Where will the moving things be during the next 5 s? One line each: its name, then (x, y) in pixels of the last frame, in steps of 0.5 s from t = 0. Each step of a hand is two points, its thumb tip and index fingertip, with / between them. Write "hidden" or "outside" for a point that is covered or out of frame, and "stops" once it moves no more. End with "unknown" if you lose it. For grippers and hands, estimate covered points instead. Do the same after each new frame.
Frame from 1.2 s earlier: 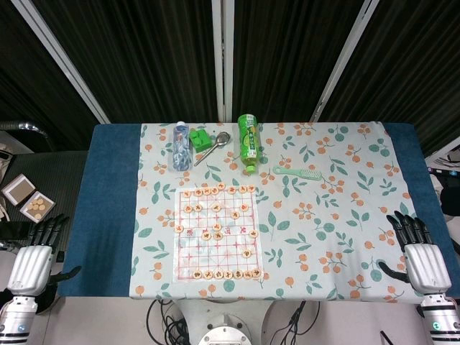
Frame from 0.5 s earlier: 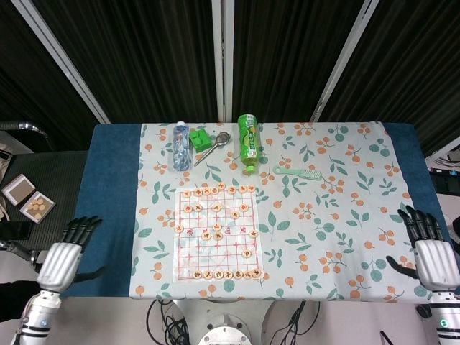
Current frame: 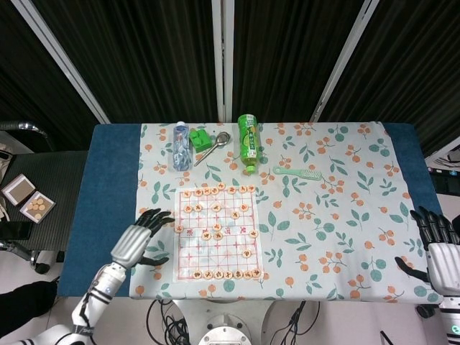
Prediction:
round wooden xiangqi piece: (206, 236) (206, 236) (206, 236) (206, 236) (206, 236) (206, 231) (206, 219) (206, 208) stops
left robot hand: (169, 259)/(175, 220) (194, 251)/(201, 223) (203, 248)/(208, 227) (207, 245)/(211, 230) (205, 242)/(207, 231) (204, 235)/(206, 226) (204, 223)/(206, 213) (204, 213)/(206, 203) (205, 213)/(209, 200) (198, 211)/(206, 188) (182, 206)/(189, 175)
right robot hand: (395, 257)/(410, 211) (399, 257)/(416, 211) (402, 258)/(419, 211) (404, 259)/(421, 212) (404, 259)/(421, 213) (402, 259)/(419, 212) (403, 259)/(419, 213) (403, 257)/(420, 211) (402, 258)/(418, 211) stops

